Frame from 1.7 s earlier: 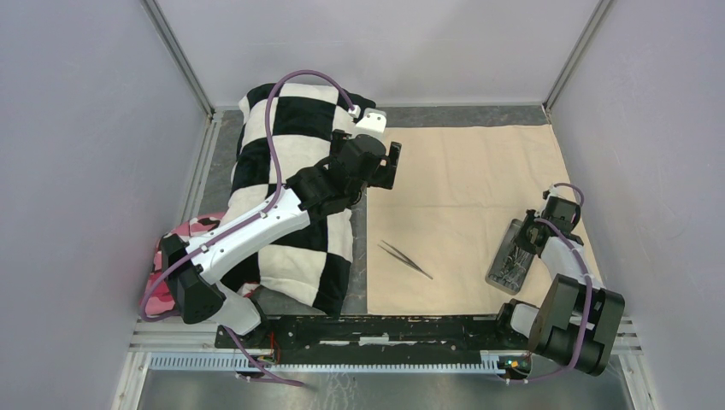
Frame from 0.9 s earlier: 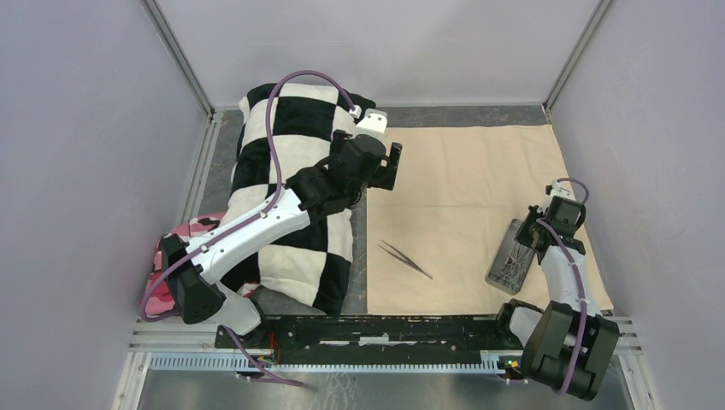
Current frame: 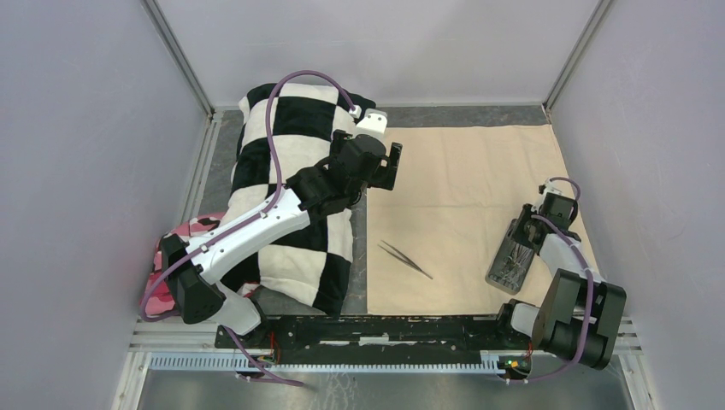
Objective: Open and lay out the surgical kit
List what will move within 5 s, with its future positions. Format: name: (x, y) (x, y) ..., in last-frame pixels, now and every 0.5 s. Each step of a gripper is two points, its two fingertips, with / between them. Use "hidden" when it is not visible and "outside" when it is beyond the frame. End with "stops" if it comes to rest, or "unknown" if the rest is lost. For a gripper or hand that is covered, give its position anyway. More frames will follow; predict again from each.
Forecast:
long steel tweezers: (513, 251) (509, 236) (453, 219) (420, 248) (425, 257) (420, 256) stops
robot's right gripper: (510, 233)/(514, 235) (514, 227)/(514, 227) (440, 211)/(440, 211) (410, 246)/(410, 245) (416, 255)/(417, 254) (413, 255)/(415, 253) (410, 254)/(413, 251) (409, 254)/(415, 248) (431, 226)/(442, 218) (513, 237)/(531, 245) (514, 242)/(527, 248)

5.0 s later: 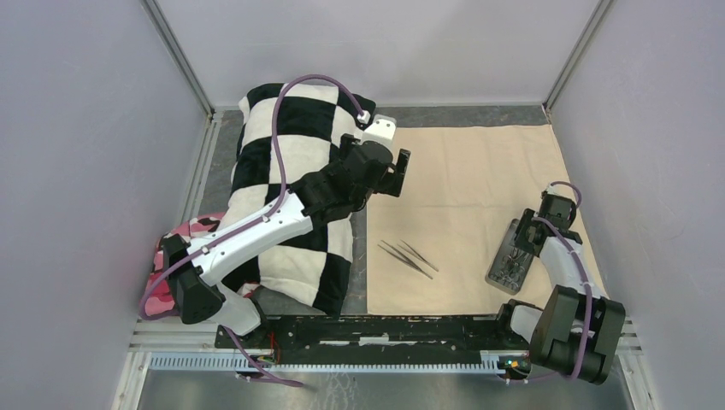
short steel tweezers: (513, 249) (513, 249) (513, 249) (513, 249) (513, 249) (513, 248) (515, 243) (509, 231) (437, 231) (432, 245) (432, 249)
robot's right gripper: (515, 242)/(527, 247) (519, 239)/(523, 241) (518, 238)/(524, 240) (514, 237)/(518, 238) (517, 235)/(520, 236) (517, 234)/(521, 235) (519, 236)/(519, 236) (520, 211)/(520, 211) (428, 224)/(428, 224) (425, 241)/(425, 241) (426, 244)/(426, 244)

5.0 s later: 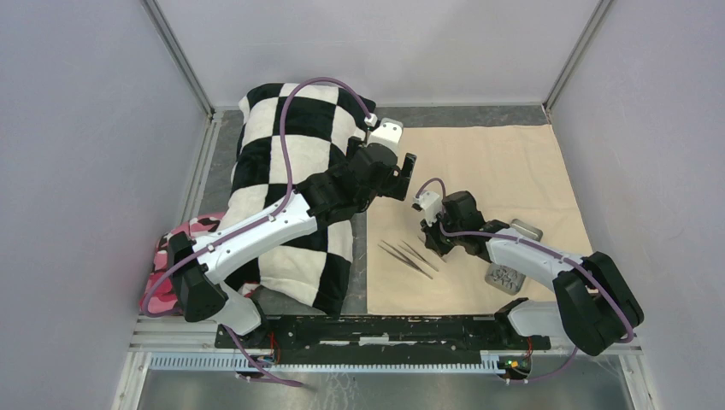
robot's left gripper: (368, 166)/(403, 177) (368, 166)/(403, 177) (368, 166)/(403, 177) (368, 166)/(403, 177) (368, 166)/(404, 177) (368, 166)/(403, 177) (367, 170)/(401, 183) (371, 162)/(406, 175) (395, 183)/(424, 202) (397, 207)/(423, 236) (391, 200)/(419, 228)
robot's right gripper: (426, 244)/(426, 244) (424, 249)/(424, 249) (422, 250)/(424, 248) (435, 231)/(444, 224) (515, 225)/(532, 230) (509, 244)/(527, 252) (506, 237)/(524, 248) (510, 246)/(528, 258) (507, 251)/(520, 259) (509, 253)/(510, 254) (509, 246)/(518, 250)

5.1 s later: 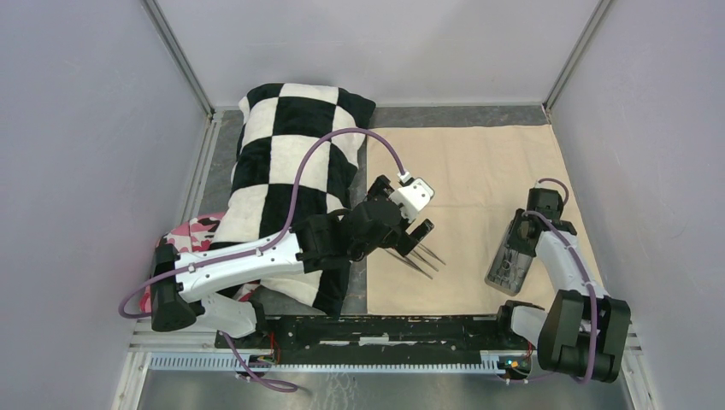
ring-handled steel forceps: (509, 262) (509, 262) (509, 262) (509, 262) (510, 261) (514, 254) (508, 230) (466, 225) (443, 230) (444, 236) (445, 240)
robot's left gripper: (391, 200)/(418, 228) (390, 200)/(417, 227) (390, 199)/(418, 227) (390, 199)/(418, 227) (390, 199)/(418, 227) (390, 199)/(418, 227) (385, 196)/(414, 222) (360, 179)/(393, 198) stops
robot's right gripper: (509, 245)/(518, 249) (515, 247)/(523, 250) (518, 248)/(524, 250) (515, 250)/(521, 252) (519, 250)/(519, 250) (523, 245)/(523, 245) (518, 218)/(518, 218) (456, 209)/(456, 209) (438, 223)/(438, 223) (437, 232)/(437, 232) (436, 235)/(436, 235)

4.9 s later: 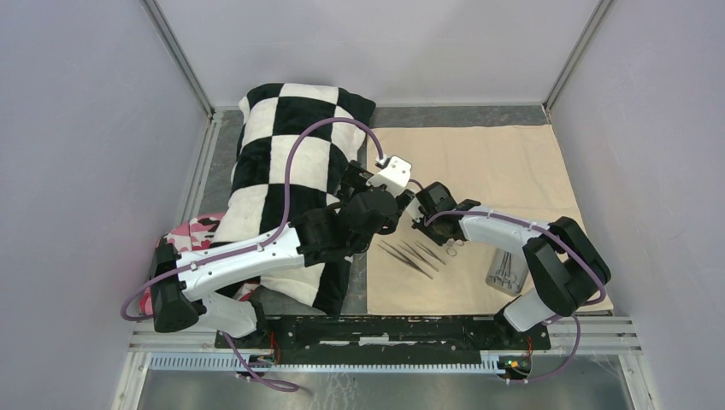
robot's right gripper: (436, 235)/(436, 235) (435, 236)/(436, 235) (459, 211)/(468, 205) (514, 242)/(525, 245) (508, 248)/(513, 250) (512, 250)/(512, 250) (514, 246)/(514, 246) (510, 249)/(513, 250) (511, 249)/(513, 249) (514, 245)/(515, 245) (508, 247)/(517, 249)

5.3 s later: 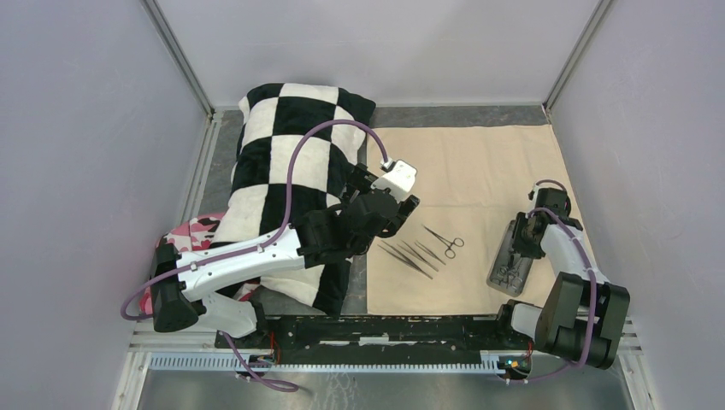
steel surgical scissors: (511, 265) (511, 265) (512, 263) (512, 263) (512, 263) (523, 260) (492, 239) (459, 218) stops
robot's right gripper: (511, 251)/(520, 253) (509, 249)/(513, 250) (511, 248)/(514, 249) (512, 248)/(515, 249) (513, 249)/(513, 249) (519, 236)/(519, 236) (489, 199)/(489, 199) (450, 210)/(450, 210) (453, 215)/(453, 215) (452, 214)/(452, 214) (452, 213)/(456, 208)

